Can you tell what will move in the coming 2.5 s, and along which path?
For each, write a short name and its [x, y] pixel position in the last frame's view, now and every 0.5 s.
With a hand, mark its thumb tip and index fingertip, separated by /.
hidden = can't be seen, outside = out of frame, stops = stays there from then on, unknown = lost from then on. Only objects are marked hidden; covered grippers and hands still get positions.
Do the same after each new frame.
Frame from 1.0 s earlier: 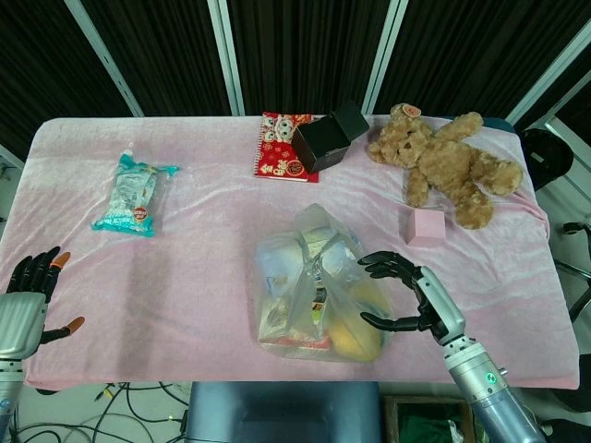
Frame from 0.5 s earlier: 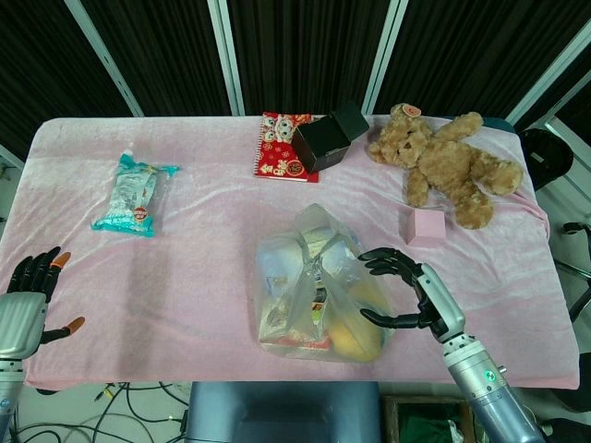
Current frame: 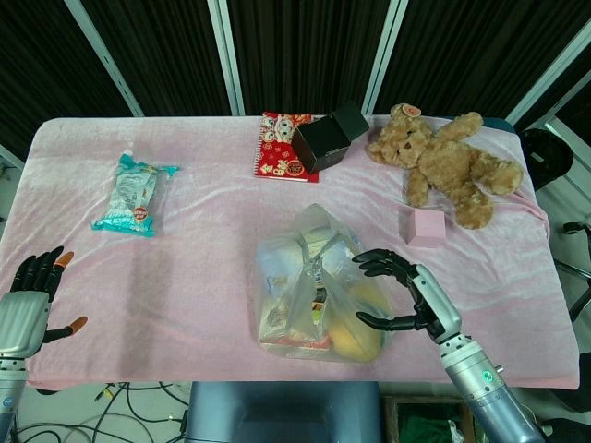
translucent plastic bag of groceries: [320, 291] [320, 291] [320, 291] [320, 291] [320, 288] [322, 278]
right robot hand: [356, 314]/[352, 259] [331, 322]/[324, 267] [301, 312]/[296, 275] [274, 309]/[280, 292] [294, 267]/[305, 285] [305, 224]/[315, 250]

